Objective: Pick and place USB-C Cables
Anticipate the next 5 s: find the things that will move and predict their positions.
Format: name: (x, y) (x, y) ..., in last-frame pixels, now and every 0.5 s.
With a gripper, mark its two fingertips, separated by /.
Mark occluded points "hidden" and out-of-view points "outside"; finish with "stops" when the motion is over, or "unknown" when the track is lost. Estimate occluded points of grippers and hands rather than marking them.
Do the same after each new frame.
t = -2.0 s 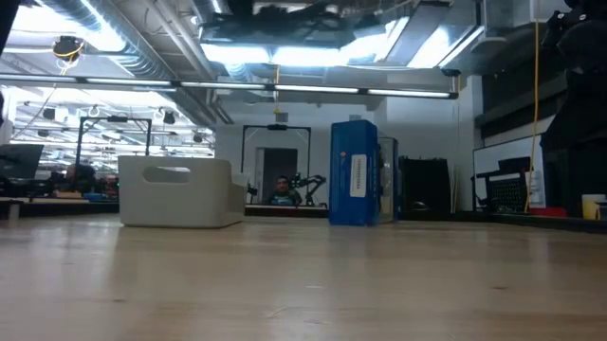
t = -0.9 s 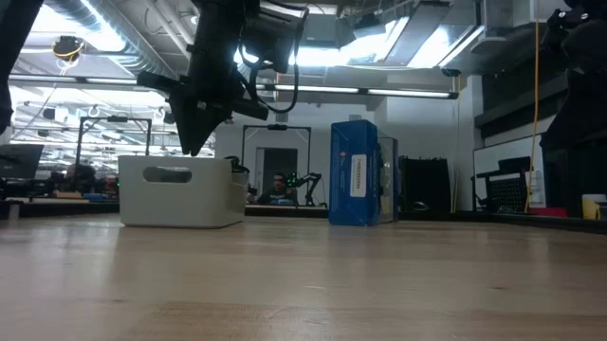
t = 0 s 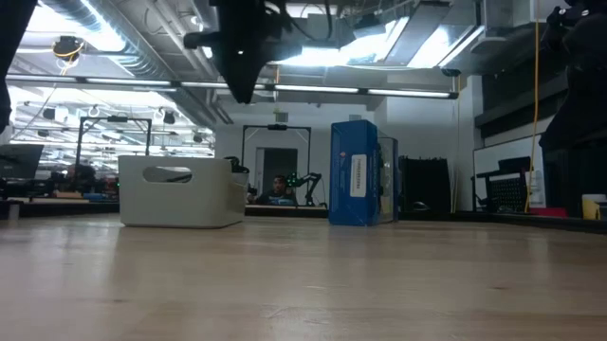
robot's left gripper: (241, 101)/(245, 103) (222, 126)/(226, 127) (218, 150)/(223, 152) (218, 137)/(226, 140) (219, 133)/(230, 138) (223, 134)/(237, 138) (230, 139)/(244, 145) (225, 152)/(238, 157) (226, 161)/(238, 167) (227, 165)/(237, 171) (232, 160)/(233, 161)
robot's right gripper: (546, 154)/(549, 155) (546, 153)/(549, 155) (547, 154)/(550, 156) (547, 154)/(550, 156) (547, 154)/(549, 156) (547, 154)/(549, 156) (551, 180)/(554, 181) (552, 185)/(555, 186) stops

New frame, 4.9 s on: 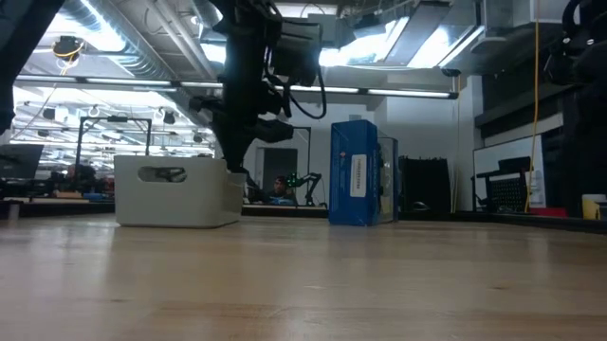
black coiled USB-C cable: (202, 170) (210, 134) (200, 151) (190, 168) (182, 181) stops
robot's left gripper: (231, 163)/(233, 164) (244, 129)/(244, 129) (219, 131)/(220, 131) (214, 135)/(222, 137) (215, 133)/(223, 136) (247, 64)/(252, 62) (173, 83)/(172, 83) (183, 62)/(178, 57) (172, 85)/(168, 78) (161, 93)/(156, 87) (156, 88)/(150, 81)
robot's right gripper: (555, 186)/(558, 188) (555, 186)/(558, 188) (555, 186)/(557, 188) (556, 187)/(558, 188) (560, 190)/(562, 191) (591, 206)/(593, 207) (519, 126)/(515, 128) (494, 41)/(484, 48) (487, 40)/(479, 46) (494, 50)/(487, 56) (507, 75)/(500, 80)

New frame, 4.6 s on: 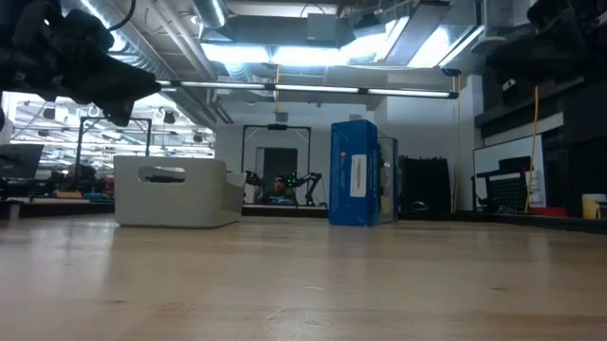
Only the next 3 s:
robot's right gripper: (498, 55)/(491, 61) (505, 80)/(499, 85) (507, 71)/(500, 76) (517, 69)/(509, 75) stops

